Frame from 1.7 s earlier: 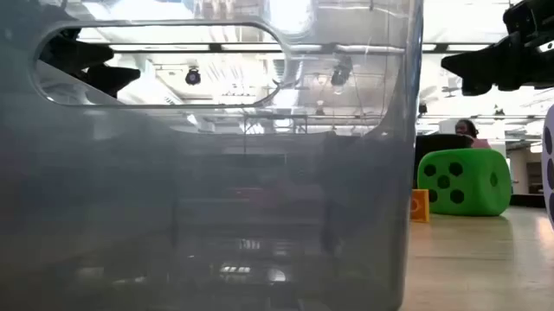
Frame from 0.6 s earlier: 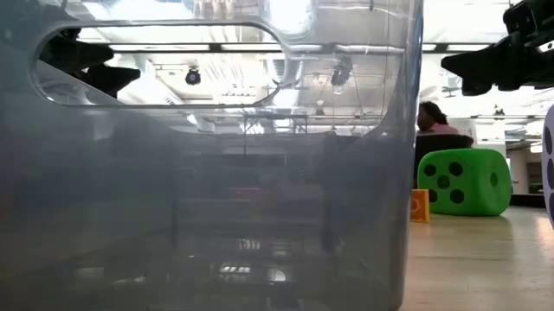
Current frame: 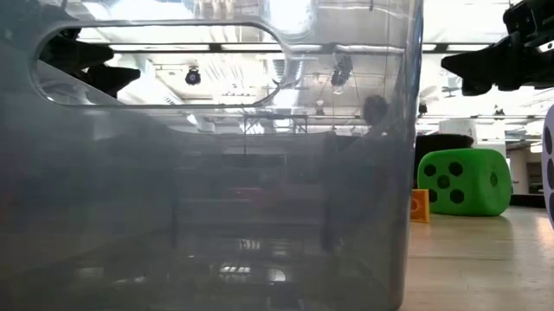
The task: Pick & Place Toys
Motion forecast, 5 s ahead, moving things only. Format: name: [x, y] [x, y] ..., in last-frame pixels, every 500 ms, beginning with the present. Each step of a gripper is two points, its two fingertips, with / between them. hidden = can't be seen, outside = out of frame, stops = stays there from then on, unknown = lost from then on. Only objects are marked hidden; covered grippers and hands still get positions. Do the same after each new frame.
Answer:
robot's left gripper: [139, 75]/[113, 56] [139, 74]/[113, 56] [139, 75]/[113, 56] [140, 75]/[115, 57] [144, 76]/[124, 59] [144, 77]/[124, 61] [144, 77]/[124, 61] [144, 77]/[124, 61] [144, 77]/[124, 61] [146, 81]/[128, 61] [150, 89]/[132, 67]
robot's right gripper: [441, 64]/[441, 64] [441, 64]/[441, 64] [441, 64]/[441, 64] [441, 64]/[441, 64] [441, 61]/[441, 61] [442, 54]/[441, 55] [439, 56]/[439, 56] [436, 55]/[436, 55] [429, 72]/[426, 76] [414, 56]/[413, 71] [378, 66]/[381, 74]

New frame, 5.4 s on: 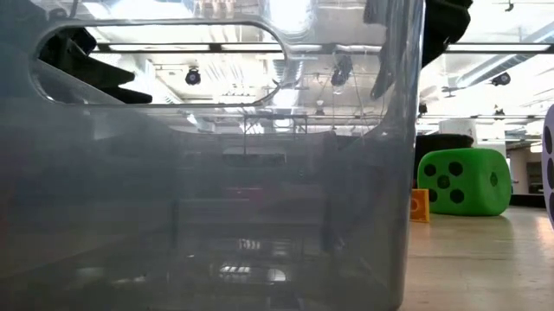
red toy block: hidden hidden hidden hidden hidden hidden [325, 59] [313, 64] [298, 112] [295, 155] [298, 175]
robot's right gripper: [381, 96]/[375, 101] [393, 137]/[383, 140] [398, 167]/[385, 164] [395, 174]/[389, 172] [392, 170]/[390, 170] [371, 139]/[370, 140] [329, 68]/[326, 72] [322, 49]/[317, 55] [309, 95]/[299, 104] [303, 89]/[285, 103] [283, 10]/[248, 49]

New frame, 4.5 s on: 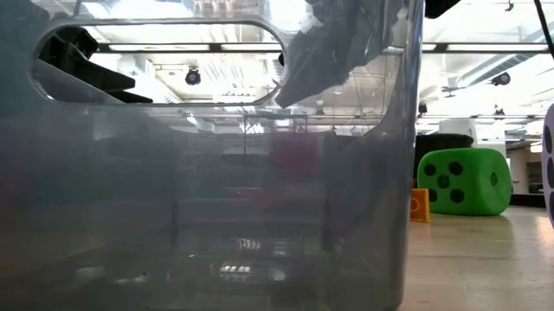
translucent grey bin: [197, 149] [197, 149] [197, 149] [197, 149] [197, 149] [197, 149] [197, 149] [197, 149] [197, 149] [197, 149] [214, 131]
red toy block: [295, 155] [298, 175] [302, 194] [305, 213] stops
large green toy block: hidden hidden hidden hidden hidden hidden hidden hidden [282, 48] [280, 51] [261, 119]
robot's right gripper: [303, 89]/[285, 103] [283, 10]/[248, 49] [232, 23]/[225, 43] [286, 134]/[289, 136] [313, 165]/[319, 165] [316, 202]/[322, 197] [318, 205]/[320, 202] [299, 139]/[301, 139] [261, 39]/[256, 50] outside/[277, 21] [272, 118]/[255, 132]

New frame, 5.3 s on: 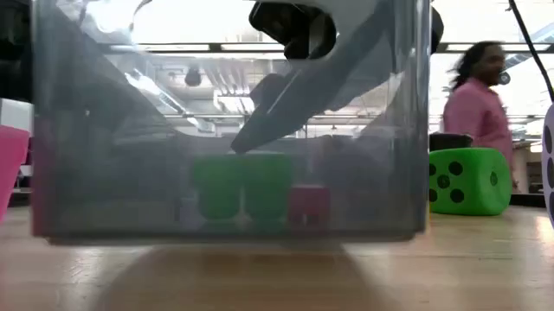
translucent grey bin: [230, 114] [253, 137] [272, 155] stops
large green toy block: [242, 186] [231, 200] [222, 212] stops
orange letter cube: [415, 206] hidden hidden hidden hidden hidden hidden hidden hidden [299, 62] hidden
robot's right gripper: [276, 124]/[240, 150] [252, 26]/[215, 65] outside/[217, 24] [317, 116]/[311, 124] [369, 147]/[363, 155] [391, 181]/[386, 181] [405, 228]/[398, 214] [398, 202]/[396, 198] [345, 127]/[344, 127] [270, 63]/[267, 71] [274, 113]/[265, 123]

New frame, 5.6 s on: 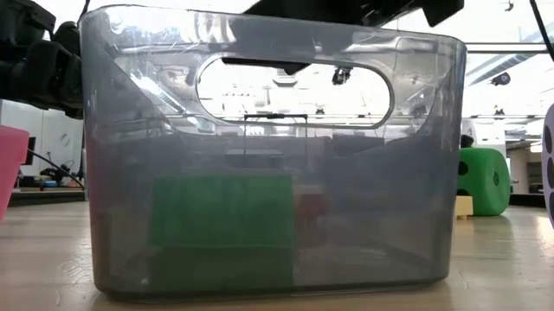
green studded toy piece: hidden hidden hidden hidden hidden hidden hidden [276, 98] [296, 25] [252, 83] [227, 123]
robot's right gripper: [235, 33]/[224, 58] [288, 85]/[281, 96] [303, 99]/[308, 104] [312, 146]/[316, 146] [307, 177]/[308, 174] [312, 208]/[310, 205] [309, 186]/[308, 185] [260, 84]/[256, 90] outside [228, 45]/[218, 62] [212, 106]/[195, 133]

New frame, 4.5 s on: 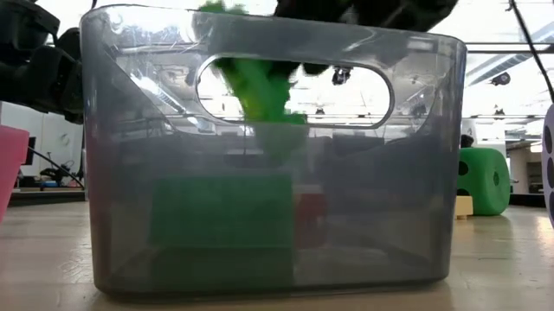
red toy block: [307, 210] [318, 209] stops
green studded toy piece: [252, 83] [227, 123] [222, 131] stops
robot's right gripper: [228, 45]/[218, 62] [212, 106]/[195, 133] [207, 40]/[189, 70] outside [257, 77]/[256, 84] [290, 125]/[300, 129] [324, 162]/[337, 162] [341, 193]/[354, 191] [349, 207]/[356, 204] [334, 186]/[337, 184] [270, 91]/[272, 96]

